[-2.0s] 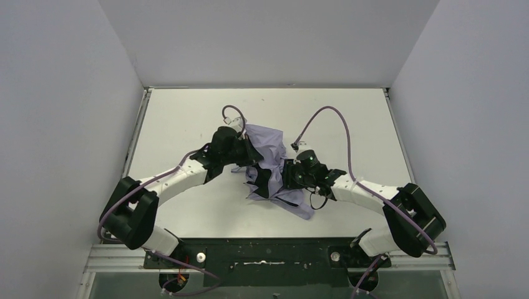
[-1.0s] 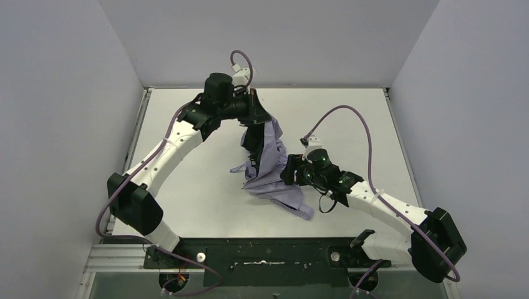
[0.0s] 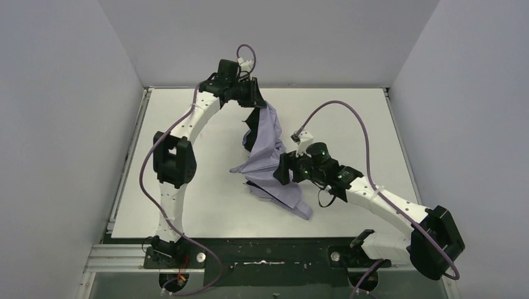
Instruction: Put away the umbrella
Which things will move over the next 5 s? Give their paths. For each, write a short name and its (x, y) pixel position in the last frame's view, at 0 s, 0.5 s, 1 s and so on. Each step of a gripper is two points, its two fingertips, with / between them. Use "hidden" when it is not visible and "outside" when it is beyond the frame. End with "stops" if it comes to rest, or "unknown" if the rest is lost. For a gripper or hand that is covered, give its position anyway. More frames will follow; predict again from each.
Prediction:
robot's left gripper: (264, 106)/(266, 106) (250, 114)/(264, 112) (232, 126)/(248, 123) (237, 165)/(255, 169) (238, 168)/(255, 170) (239, 168)/(256, 171) (238, 168)/(256, 170) (231, 166)/(247, 168) (234, 175)/(250, 178) (244, 178)/(260, 182) (254, 182)/(264, 184)
robot's right gripper: (274, 174)/(291, 167) (266, 169)/(280, 161) (272, 148)/(280, 147) (270, 136)/(281, 137) (291, 180)/(308, 177) (289, 204)/(304, 203) (286, 193)/(287, 193) (272, 149)/(273, 149) (262, 126)/(263, 127) (258, 115)/(259, 116) (258, 112)/(259, 113)

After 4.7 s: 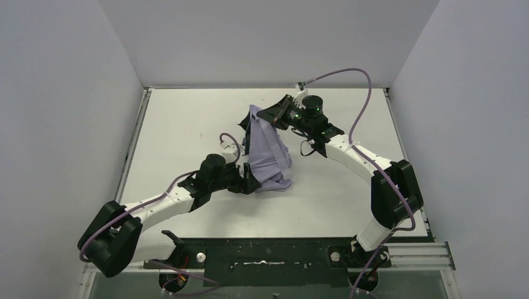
lavender folding umbrella: (266, 152) (266, 151) (266, 150) (264, 155) (262, 160) (260, 163) (260, 164) (261, 165) stops
robot's left gripper: (248, 181)/(261, 184) (257, 181)/(264, 182) (260, 185)/(261, 186) (258, 220)/(259, 221) (241, 206)/(258, 215) (237, 198)/(254, 200) (246, 198)/(247, 198) (255, 211)/(256, 212) (249, 223)/(258, 232) (239, 213)/(257, 223) (253, 211)/(267, 218)

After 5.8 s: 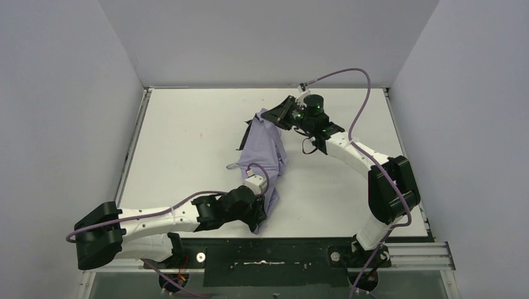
robot's left gripper: (263, 214)/(267, 216) (275, 223)/(276, 223) (272, 235)/(278, 247) (253, 221)/(258, 227) (249, 222)/(250, 223) (247, 222)/(248, 222) (248, 219)/(249, 220) (249, 218)/(250, 219) (248, 217)/(250, 219) (250, 214)/(254, 215) (250, 213)/(254, 215)
robot's right gripper: (262, 115)/(263, 116) (263, 114)/(264, 115) (265, 118)/(266, 119) (269, 131)/(271, 131) (272, 169)/(274, 169) (276, 210)/(279, 211) (285, 236)/(290, 237) (281, 217)/(295, 215) (278, 185)/(292, 182) (251, 129)/(267, 124) (260, 123)/(274, 119)

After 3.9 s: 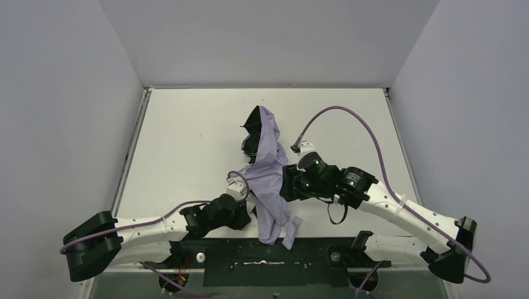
lavender folding umbrella: (267, 173) (267, 173) (267, 173) (267, 173) (267, 174) (267, 178) (268, 184) (272, 192) stops
robot's left gripper: (248, 217)/(251, 219) (250, 214)/(254, 215) (250, 213)/(254, 215) (250, 213)/(254, 215) (248, 213)/(253, 215) (248, 213)/(253, 215) (248, 213)/(253, 214) (249, 213)/(254, 214) (245, 213)/(249, 215) (249, 230)/(250, 231) (257, 224)/(258, 224)
robot's right gripper: (281, 193)/(295, 189) (251, 140)/(267, 135) (260, 122)/(275, 118) (252, 117)/(267, 112) (259, 124)/(264, 121) (263, 126)/(265, 125) (275, 184)/(277, 183) (286, 224)/(288, 223) stops

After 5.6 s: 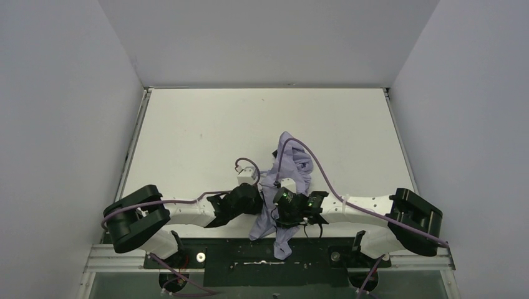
lavender folding umbrella: (284, 192) (284, 192) (284, 192) (284, 192) (284, 192) (283, 194) (279, 200) (274, 201) (272, 198) (271, 197) (268, 197)
robot's left gripper: (263, 202)/(264, 203) (259, 197)/(260, 197) (258, 198)/(258, 198) (258, 198)/(259, 198) (260, 199)/(261, 200) (262, 199)/(263, 199) (264, 195)/(265, 195) (264, 188)/(265, 188) (258, 190)/(259, 190) (253, 193)/(254, 194) (248, 195)/(249, 195)
robot's right gripper: (280, 224)/(282, 224) (278, 225)/(282, 224) (273, 201)/(285, 196) (311, 135)/(320, 134) (304, 141)/(309, 141) (297, 155)/(300, 155) (287, 175)/(289, 174) (282, 181)/(284, 180) (301, 153)/(308, 151) (318, 196)/(325, 196) (298, 209)/(303, 210)

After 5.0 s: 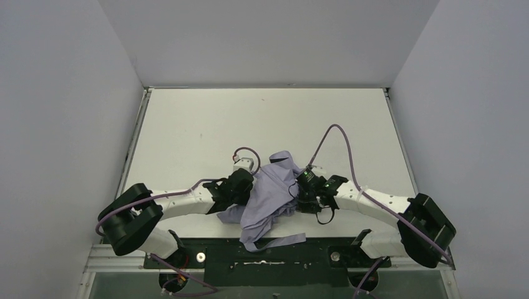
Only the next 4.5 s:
lavender folding umbrella: (268, 197) (268, 188) (267, 184) (267, 183) (267, 183) (269, 183) stops
robot's left gripper: (249, 195)/(249, 195) (250, 191)/(251, 191) (239, 192)/(241, 192) (233, 211)/(247, 215) (245, 218)/(252, 221) (265, 226)/(266, 226) (264, 224)/(271, 227) (244, 226)/(254, 232) (248, 200)/(260, 205) (254, 195)/(271, 201)
robot's right gripper: (298, 209)/(302, 210) (292, 172)/(296, 173) (305, 177)/(317, 179) (280, 214)/(294, 212) (270, 214)/(278, 213) (270, 210)/(271, 210) (275, 218)/(276, 218) (276, 221)/(277, 221) (280, 215)/(288, 214) (300, 206)/(311, 205)

